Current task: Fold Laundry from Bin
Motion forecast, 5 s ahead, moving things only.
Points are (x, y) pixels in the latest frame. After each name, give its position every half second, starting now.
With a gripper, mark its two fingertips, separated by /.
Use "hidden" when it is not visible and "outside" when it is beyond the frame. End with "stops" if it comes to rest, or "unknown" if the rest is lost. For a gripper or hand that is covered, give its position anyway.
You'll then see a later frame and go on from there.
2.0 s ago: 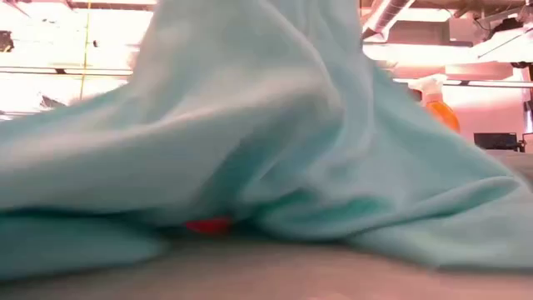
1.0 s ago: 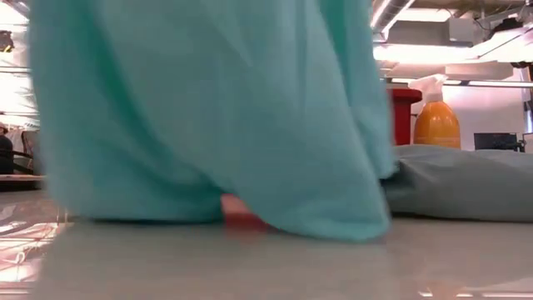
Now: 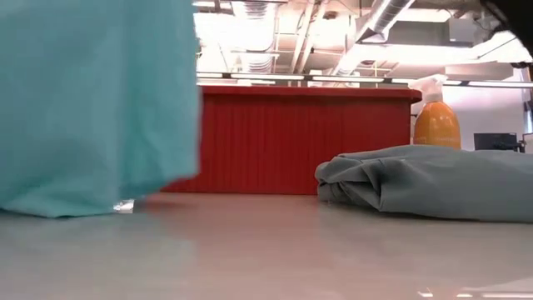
teal garment: (92, 100) (217, 127) (266, 147) (266, 150) (266, 150) (266, 150) (266, 150) (266, 150) (254, 144) (192, 112) (142, 73)
robot's left gripper: outside outside outside (240, 107)/(240, 107) (190, 50)/(190, 50) (126, 5)/outside (145, 143)/(184, 61) (217, 178)/(248, 107) (261, 96)/(262, 94) outside outside
robot's right gripper: outside outside outside (276, 96)/(276, 97) (273, 50)/(274, 54) outside outside/(323, 2) outside/(312, 4) outside outside outside

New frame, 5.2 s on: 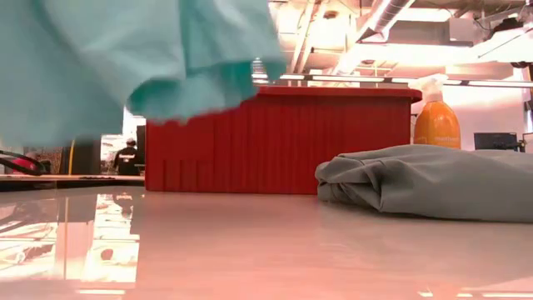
teal garment: (125, 54) (87, 75) (92, 96) (93, 120) (87, 154) (106, 175) (126, 196) (156, 215) (202, 192) (218, 134) (192, 114)
robot's right gripper: outside outside outside outside outside (33, 70)/(35, 72) outside outside (33, 41)/(35, 42) outside outside

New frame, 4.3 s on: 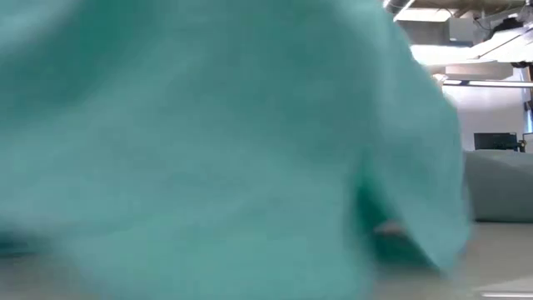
teal garment: (229, 142) (203, 122) (176, 103) (150, 83) (96, 88) (62, 184) (60, 186) (58, 182) (52, 152) (60, 161) (70, 169)
robot's left gripper: outside outside outside outside outside outside outside outside outside (30, 141)/(20, 135) (63, 85)/(43, 73)
robot's right gripper: (225, 44)/(226, 44) outside (93, 78)/(94, 79) (143, 144)/(143, 144) (161, 149)/(162, 149) (156, 137)/(157, 137) (250, 93)/(250, 93) outside outside outside (65, 150)/(66, 150)

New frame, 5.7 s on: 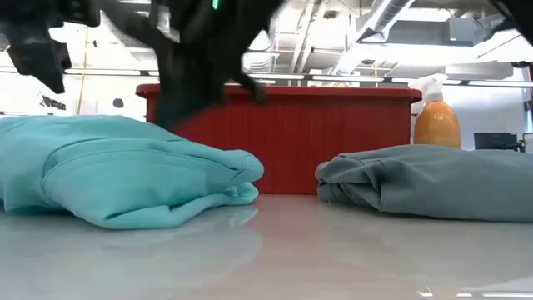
teal garment: (117, 171) (117, 171) (117, 171) (117, 169) (117, 167) (208, 105) (316, 51) (397, 91) (462, 124) stops
robot's left gripper: (63, 90)/(57, 75) (80, 98)/(90, 78) (81, 158)/(98, 139) (79, 190)/(97, 179) (92, 201)/(103, 198) (171, 146)/(171, 146) (331, 57)/(331, 56) (444, 106)/(444, 106) (417, 123)/(427, 115) (365, 92)/(380, 80) (428, 33)/(448, 13)
robot's right gripper: (156, 129)/(157, 129) (255, 13)/(260, 21) (205, 88)/(248, 148) (152, 151)/(193, 199) (172, 172)/(189, 187) (217, 122)/(221, 126) (380, 55)/(383, 57) (518, 140)/(522, 142) outside outside (524, 72)/(525, 82)

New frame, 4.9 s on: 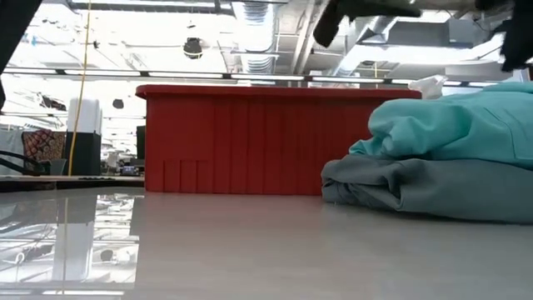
blue striped button shirt: hidden hidden hidden hidden hidden hidden hidden hidden hidden (281, 62) (192, 59)
robot's left gripper: (419, 17)/outside (425, 116)/(444, 102) (397, 110)/(414, 99) (384, 6)/outside (299, 1)/outside (253, 75)/(257, 73) (231, 109)/(233, 106) (230, 139)/(230, 142) (241, 130)/(241, 130) outside outside
robot's right gripper: (507, 61)/(509, 77) outside (520, 128)/(520, 128) (461, 58)/(461, 59) (393, 3)/(392, 6) (313, 66)/(314, 67) (304, 73)/(305, 74) (304, 69)/(305, 70) (325, 66)/(326, 68) (348, 42)/(348, 43) outside

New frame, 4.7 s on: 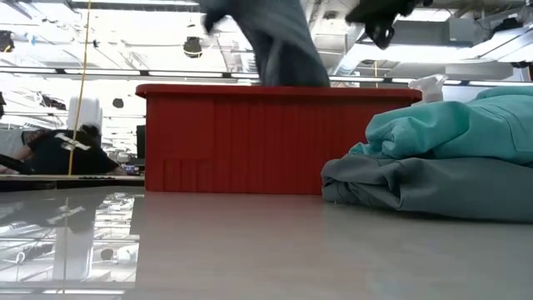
blue striped button shirt: (279, 48) (133, 67) (133, 90) (140, 92) (147, 94) (154, 96) (194, 109) (234, 123) (266, 133) (269, 132) (274, 129)
robot's left gripper: outside outside outside outside outside outside outside outside (161, 33)/(149, 13) (143, 182)/(123, 185) (167, 200)/(150, 208)
robot's right gripper: (345, 24)/(344, 26) outside outside outside outside outside outside outside (326, 36)/(326, 37) (333, 35)/(333, 36) (344, 29)/(344, 30)

